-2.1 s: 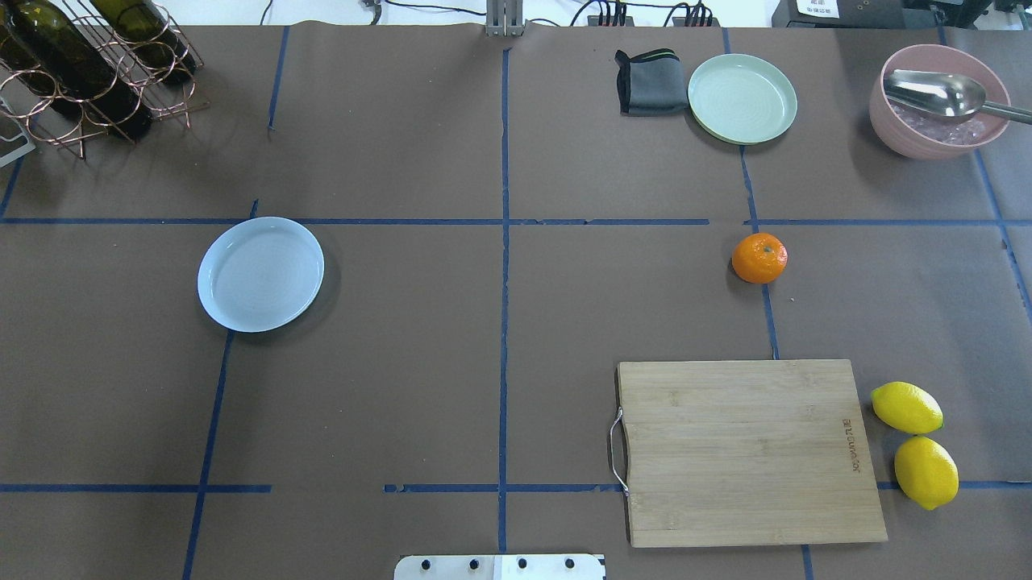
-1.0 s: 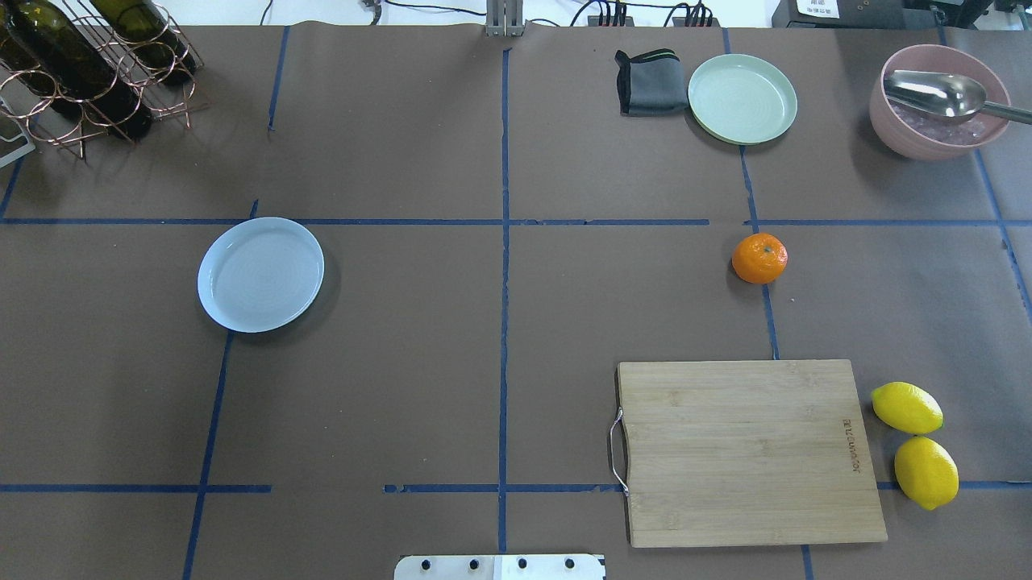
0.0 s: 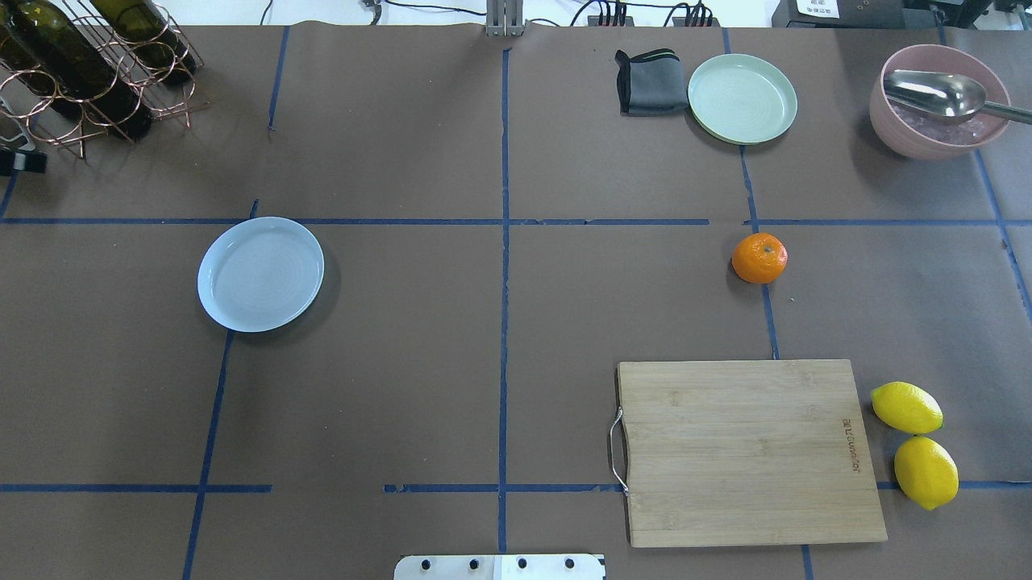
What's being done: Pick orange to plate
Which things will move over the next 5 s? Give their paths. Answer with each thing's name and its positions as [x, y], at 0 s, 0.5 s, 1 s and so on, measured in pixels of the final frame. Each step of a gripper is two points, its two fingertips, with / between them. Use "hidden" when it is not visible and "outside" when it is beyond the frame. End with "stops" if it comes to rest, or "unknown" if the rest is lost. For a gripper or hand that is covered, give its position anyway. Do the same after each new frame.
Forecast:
light blue plate: [261, 274] [261, 274] [261, 274] [261, 274] [261, 274] [286, 261] [360, 226] [420, 244] [492, 266] [508, 271] [508, 271]
robot's left gripper: outside/[31, 165] [102, 227]/[159, 229] [140, 261]/[190, 258] [175, 276]/[217, 272] [195, 279]/[217, 275] [227, 266]/[229, 266] [322, 222]/[323, 222] [434, 255]/[435, 255] [441, 271]/[461, 268] [332, 207]/[392, 212] [98, 97]/[165, 119]

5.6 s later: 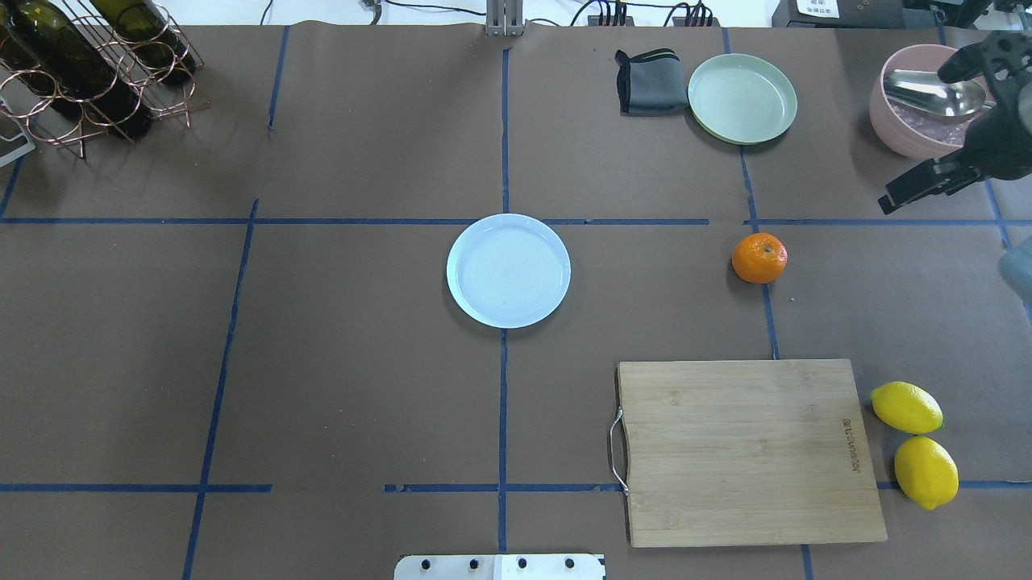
orange: [759, 258] [759, 258] [759, 258] [759, 258] [746, 256] [674, 248] [614, 246] [571, 254] [528, 262] [506, 265] [505, 264]
robot's right gripper: [885, 207]/[943, 189] [796, 242]/[852, 229] [751, 243]/[805, 234] [739, 253]/[793, 243] [731, 262]/[780, 252] [664, 251]/[708, 245] [568, 246]/[616, 245] [496, 258]/[543, 260] [490, 263]/[536, 265] [471, 254]/[529, 258] [538, 188]/[600, 189]

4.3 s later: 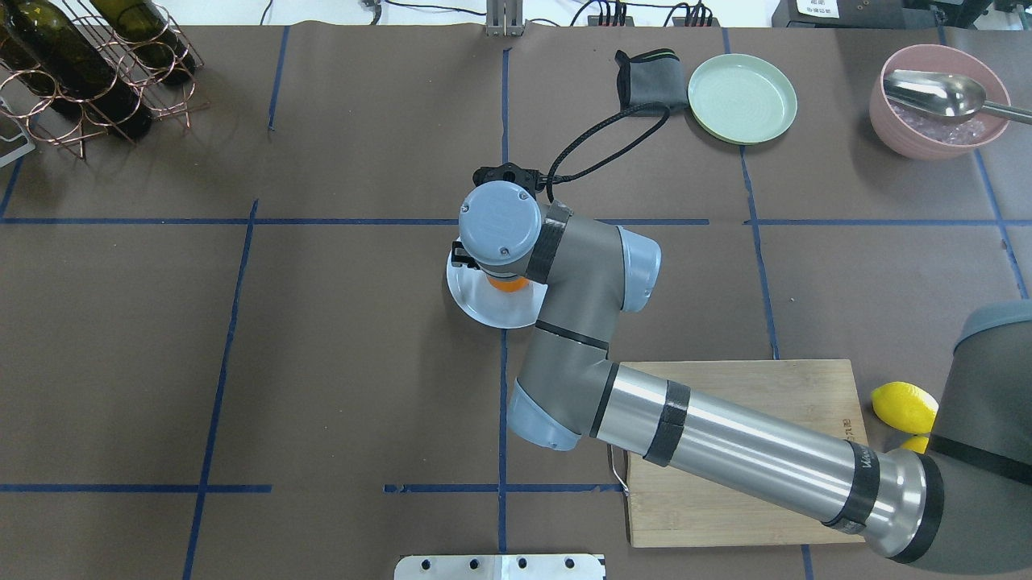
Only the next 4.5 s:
robot's right gripper: [483, 264]/[535, 267] [478, 221]/[538, 226] [636, 170]/[699, 164] [853, 176]/[913, 154] outside outside outside stops

